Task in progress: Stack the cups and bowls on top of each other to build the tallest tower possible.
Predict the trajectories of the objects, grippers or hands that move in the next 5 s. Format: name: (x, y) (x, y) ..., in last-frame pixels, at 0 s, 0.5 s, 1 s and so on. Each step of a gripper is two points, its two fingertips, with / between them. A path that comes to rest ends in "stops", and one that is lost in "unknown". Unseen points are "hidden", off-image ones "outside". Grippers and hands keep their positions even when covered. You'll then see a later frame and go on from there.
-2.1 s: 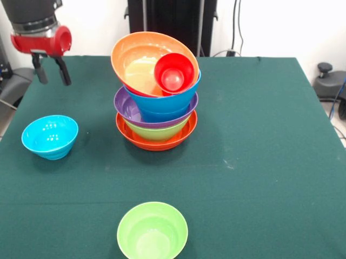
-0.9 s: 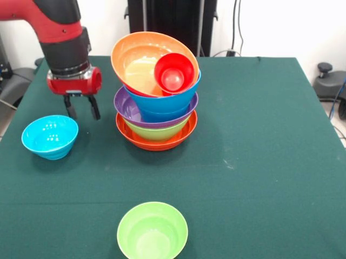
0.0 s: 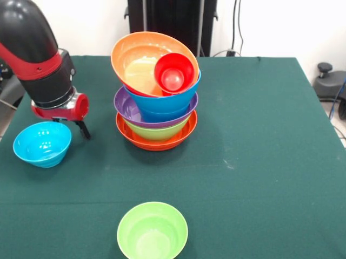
robot gripper: (63, 138)/(88, 138) (68, 133)/(92, 133) (73, 116)/(98, 117) (82, 96)/(106, 95) (90, 90)/(113, 89) (78, 109)/(102, 108) (57, 117)/(81, 117) (54, 104)/(79, 104) (54, 104)/(79, 104) (54, 136)/(81, 136) (58, 158)/(84, 159)

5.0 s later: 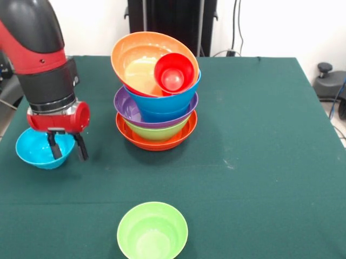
small light blue bowl: (45, 146) (44, 158) (36, 164) (35, 164) (39, 152) (60, 100) (72, 54) (92, 21) (111, 6) (122, 17) (119, 36)
robot gripper: (58, 158)/(84, 159) (54, 174)/(78, 174) (49, 179)/(69, 181) (49, 178)/(66, 179) (50, 159)/(59, 159) (65, 105)/(75, 105) (85, 57)/(94, 58) (106, 23)/(115, 24) (127, 9)/(136, 9) (140, 20)/(149, 21) (136, 40)/(145, 41)

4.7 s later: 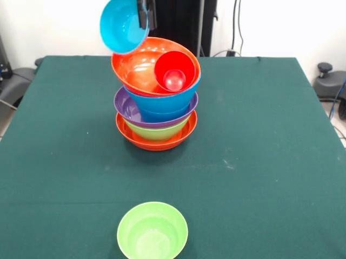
small light blue bowl: (124, 25) (116, 43) (117, 45) (129, 45) (131, 47) (129, 48) (138, 50) (144, 50) stops
red cup: (175, 72) (171, 71) (158, 73) (153, 75) (151, 74) (152, 73) (156, 74) stops
robot gripper: (143, 28)/(152, 29) (131, 49)/(140, 49) (125, 51)/(139, 52) (119, 49)/(148, 51) (118, 48)/(148, 50) (112, 43)/(141, 46) (109, 40)/(138, 43) (104, 35)/(132, 39) (98, 31)/(126, 36) stops

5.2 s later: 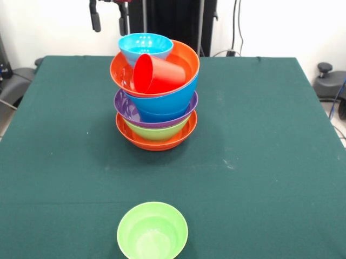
robot gripper: (97, 31)/(124, 35) (79, 48)/(106, 52) (60, 56)/(85, 59) (32, 41)/(53, 45) (16, 24)/(36, 28) (18, 26)/(40, 30) (32, 55)/(58, 57) (47, 94)/(77, 95) (62, 134)/(93, 135) (67, 180)/(101, 182) (68, 234)/(107, 239)

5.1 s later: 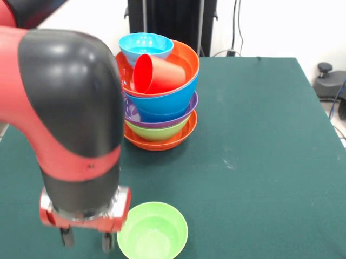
robot gripper: (69, 246)/(108, 251) (90, 258)/(131, 258) (109, 258)/(151, 258) (109, 258)/(152, 258) (102, 255)/(144, 254) (91, 218)/(132, 210) (72, 198)/(113, 190) (89, 203)/(128, 197) (112, 215)/(148, 209) (132, 225)/(167, 218) (134, 233)/(167, 227)

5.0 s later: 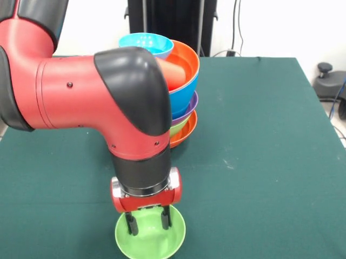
small green bowl: (150, 231) (147, 228) (144, 228) (140, 228) (123, 224) (112, 223) (110, 222) (110, 222) (110, 222) (110, 221) (103, 215)
robot gripper: (134, 234)/(167, 228) (133, 241)/(165, 236) (131, 243)/(163, 238) (126, 242)/(159, 238) (109, 235)/(141, 232) (92, 227)/(125, 226) (81, 217)/(116, 216) (74, 207)/(109, 207) (71, 207)/(106, 207) (75, 212)/(108, 212) (72, 223)/(104, 221)

